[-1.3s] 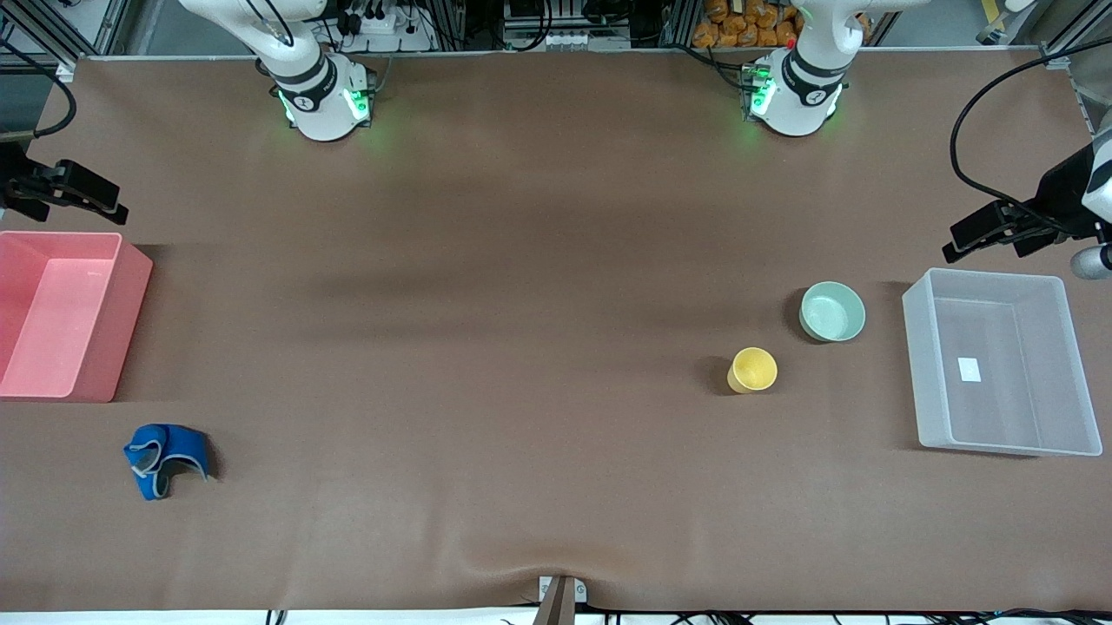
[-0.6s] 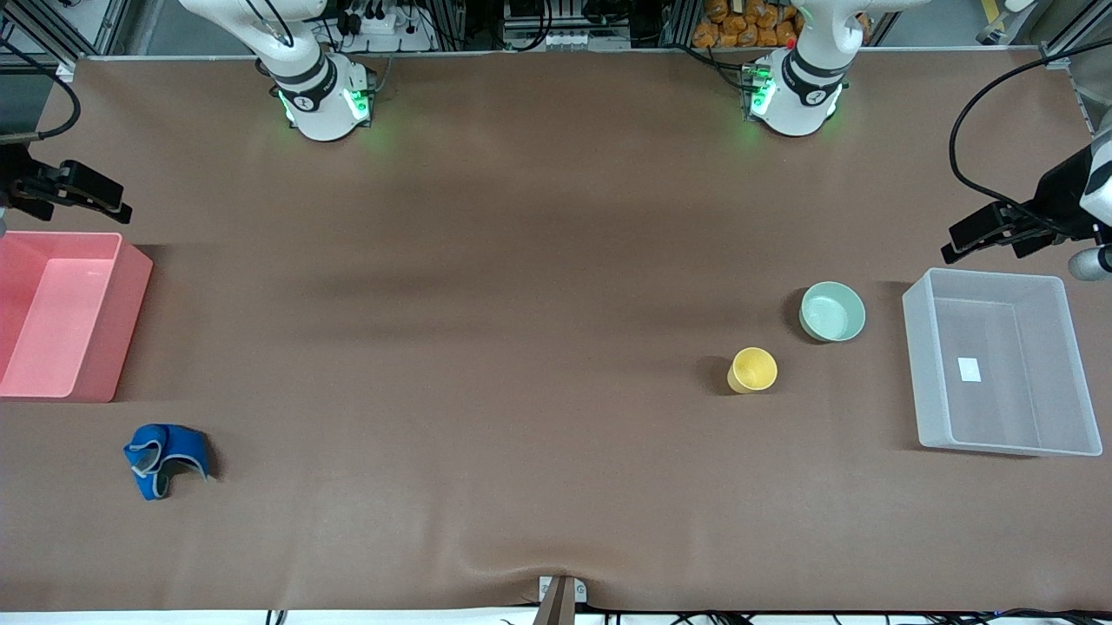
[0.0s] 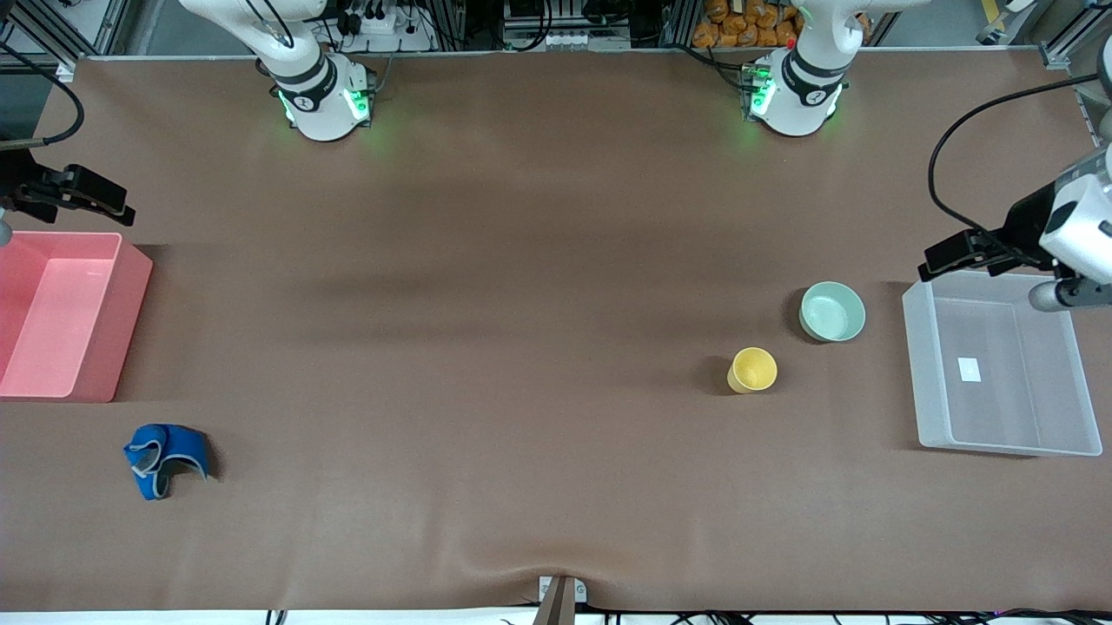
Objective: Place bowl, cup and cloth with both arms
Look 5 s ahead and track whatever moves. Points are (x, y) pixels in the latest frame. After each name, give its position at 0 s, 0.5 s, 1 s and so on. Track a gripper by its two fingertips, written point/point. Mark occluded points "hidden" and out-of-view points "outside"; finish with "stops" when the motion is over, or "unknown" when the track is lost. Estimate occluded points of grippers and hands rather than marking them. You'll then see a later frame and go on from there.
yellow cup: (752, 370) (752, 370) (752, 370) (752, 370) (752, 370) (759, 375) (804, 383) (909, 379) (997, 365) (987, 385) (977, 401)
robot's left gripper: (925, 274)/(987, 269) (892, 310)/(951, 305) (824, 360)/(876, 354) (772, 376)/(821, 370) (756, 372)/(797, 366) (769, 369)/(777, 368) (807, 379)/(809, 378) (942, 378)/(944, 378) (1029, 364)/(1030, 364) (1020, 383)/(1021, 383) (993, 403)/(994, 403)
robot's right gripper: (57, 216)/(129, 218) (67, 220)/(137, 222) (94, 238)/(160, 240) (94, 257)/(154, 263) (80, 274)/(135, 285) (91, 281)/(145, 292) (102, 304)/(155, 315) (101, 331)/(155, 340) (118, 337)/(170, 345) (130, 349)/(179, 359) (133, 360)/(175, 376)

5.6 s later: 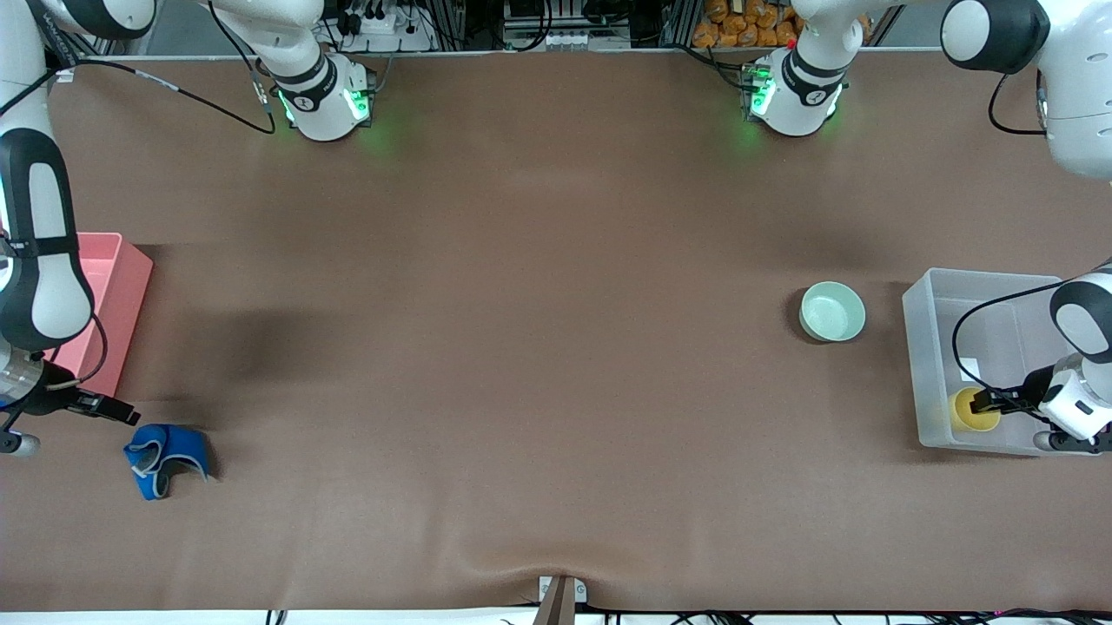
mint green bowl: (832, 312) (832, 312) (832, 312) (832, 312) (832, 312) (831, 312) (830, 312) (829, 312) (842, 323) (874, 332) (920, 333)
blue cloth: (167, 457) (167, 457) (167, 457) (167, 457) (169, 458) (169, 459) (169, 460) (169, 461) (156, 433) (129, 392) (91, 354)
robot's left gripper: (976, 409)/(1000, 409) (1003, 397)/(1057, 399) (966, 377)/(1019, 374) (896, 370)/(944, 364) (845, 349)/(890, 341) (839, 336)/(881, 330) (841, 325)/(876, 320) (845, 320)/(865, 317) (862, 321)/(864, 320) (926, 329)/(928, 329) (1031, 310)/(1033, 311)
robot's right gripper: (93, 409)/(137, 419) (84, 433)/(135, 433) (106, 453)/(156, 453) (128, 452)/(176, 451) (144, 448)/(179, 447) (162, 449)/(164, 449) (162, 449)/(164, 449) (162, 448)/(165, 448) (159, 435)/(162, 435) (133, 403)/(135, 403) (120, 377)/(123, 377)

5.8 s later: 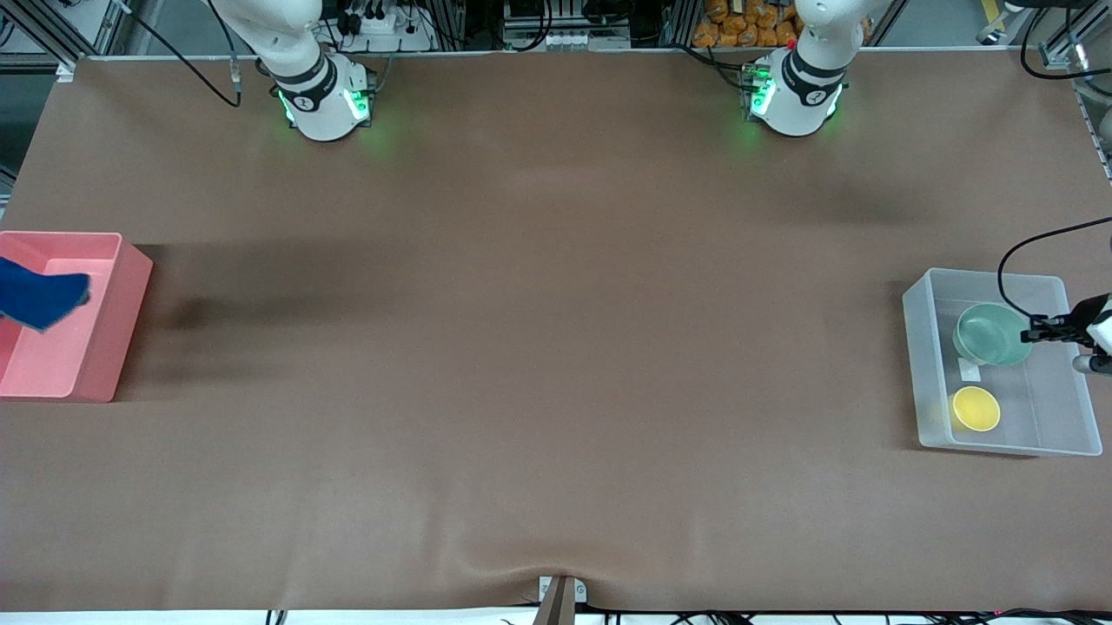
mint green bowl: (992, 335) (979, 345) (976, 348) stops
blue cloth: (31, 293) (2, 298) (24, 318) (50, 338) (63, 349) stops
robot's left gripper: (1025, 338)/(1027, 338) (1009, 349)/(1010, 349) (997, 359)/(1003, 360) (991, 357)/(1026, 363) (1001, 351)/(1046, 359) (971, 361)/(1030, 359) (957, 342)/(1018, 335) (966, 266)/(1033, 261) (965, 249)/(1031, 245) (984, 278)/(1054, 275) (974, 275)/(1045, 274)
robot's right gripper: outside outside outside/(10, 334) (31, 329)/(99, 326) (35, 255)/(103, 254) (48, 197)/(118, 197) (39, 193)/(110, 194) (28, 192)/(98, 195) (22, 192)/(92, 195) (26, 195)/(95, 198) (32, 198)/(100, 202)

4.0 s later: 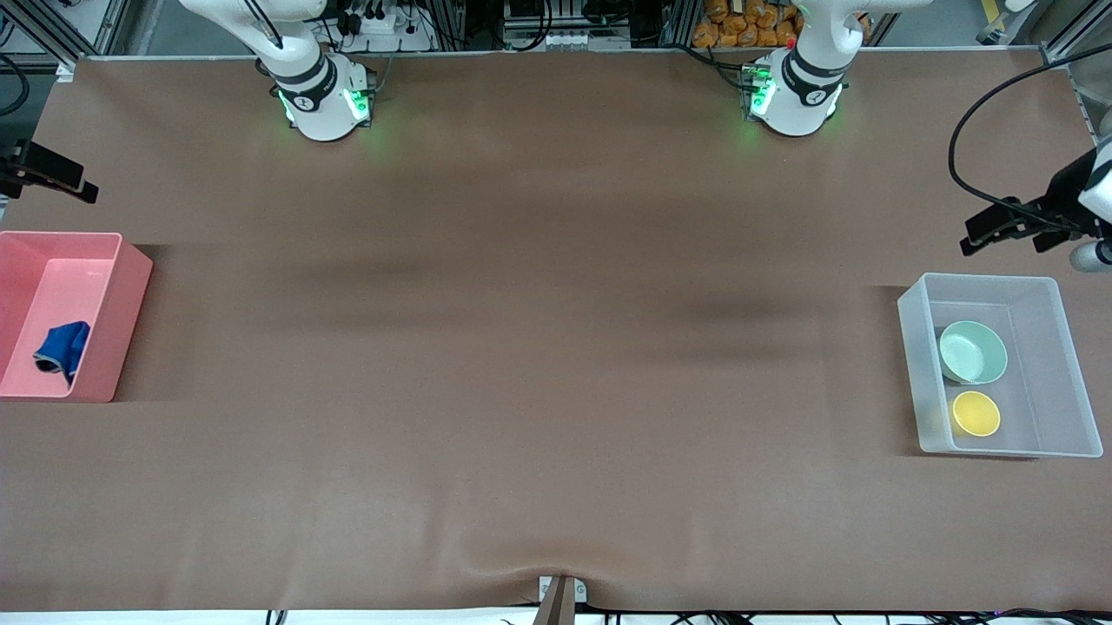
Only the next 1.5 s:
robot's left gripper: (966, 252)/(1033, 248) (985, 278)/(1055, 274) (974, 275)/(1044, 274) (974, 275)/(1045, 274)

